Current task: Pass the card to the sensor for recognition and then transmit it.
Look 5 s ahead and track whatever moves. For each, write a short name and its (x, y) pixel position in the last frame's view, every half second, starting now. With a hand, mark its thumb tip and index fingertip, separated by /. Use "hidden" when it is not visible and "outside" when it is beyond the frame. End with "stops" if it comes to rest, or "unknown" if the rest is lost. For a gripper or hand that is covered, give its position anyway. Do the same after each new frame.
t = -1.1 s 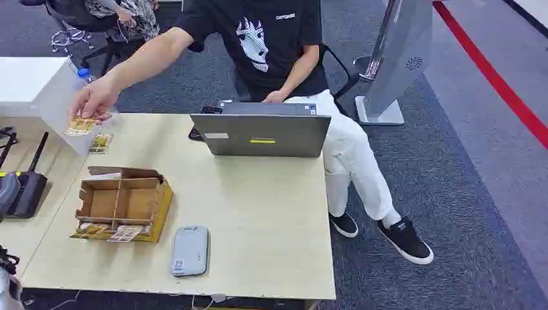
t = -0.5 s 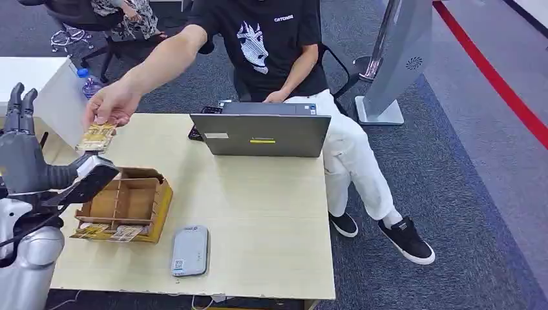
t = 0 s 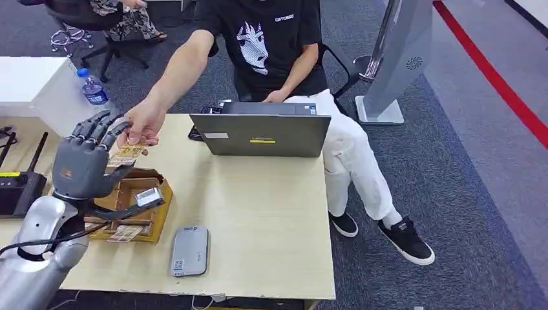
yellow printed card: (127, 154) (141, 164) (163, 188) (178, 218) (181, 234) (164, 204) (146, 174) (128, 148) (109, 137) (104, 140) (102, 142)
left robot hand: (133, 164)/(129, 123) (143, 171)/(142, 160) (164, 196)/(159, 184) (181, 223)/(183, 214) (188, 237)/(190, 230) (169, 208)/(171, 200) (151, 178)/(152, 170) (139, 163)/(139, 150) (154, 210)/(155, 168) (143, 244)/(154, 198) (131, 251)/(143, 206)
human hand on the left: (133, 142)/(120, 144) (142, 132)/(132, 132) (159, 114)/(150, 118) (157, 126)/(151, 131) (145, 141)/(147, 151) (143, 139)/(142, 148) (142, 136)/(137, 146) (137, 132)/(129, 142) (116, 126)/(107, 130) (110, 128)/(105, 132) (99, 137)/(98, 143)

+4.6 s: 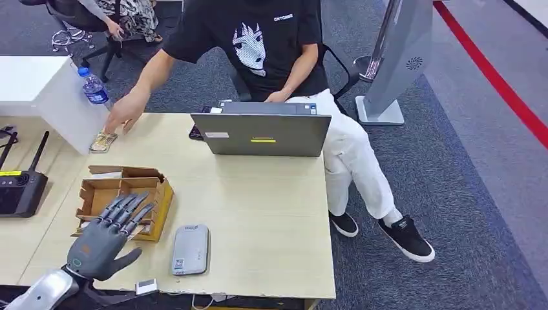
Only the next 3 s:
pale pink printed card: (126, 233) (126, 233) (126, 233) (127, 232) (127, 203) (120, 168) (115, 143)
left robot hand: (140, 250)/(153, 205) (129, 251)/(141, 206) (122, 252)/(132, 207) (120, 241)/(125, 225) (121, 210)/(123, 202) (117, 173)/(118, 166) (111, 149)/(112, 142)
human hand on the left: (110, 129)/(105, 134) (96, 138)/(96, 145) (88, 145)/(90, 152) (88, 146)/(90, 154) (96, 129)/(92, 133) (118, 130)/(111, 135) (125, 124)/(116, 136)

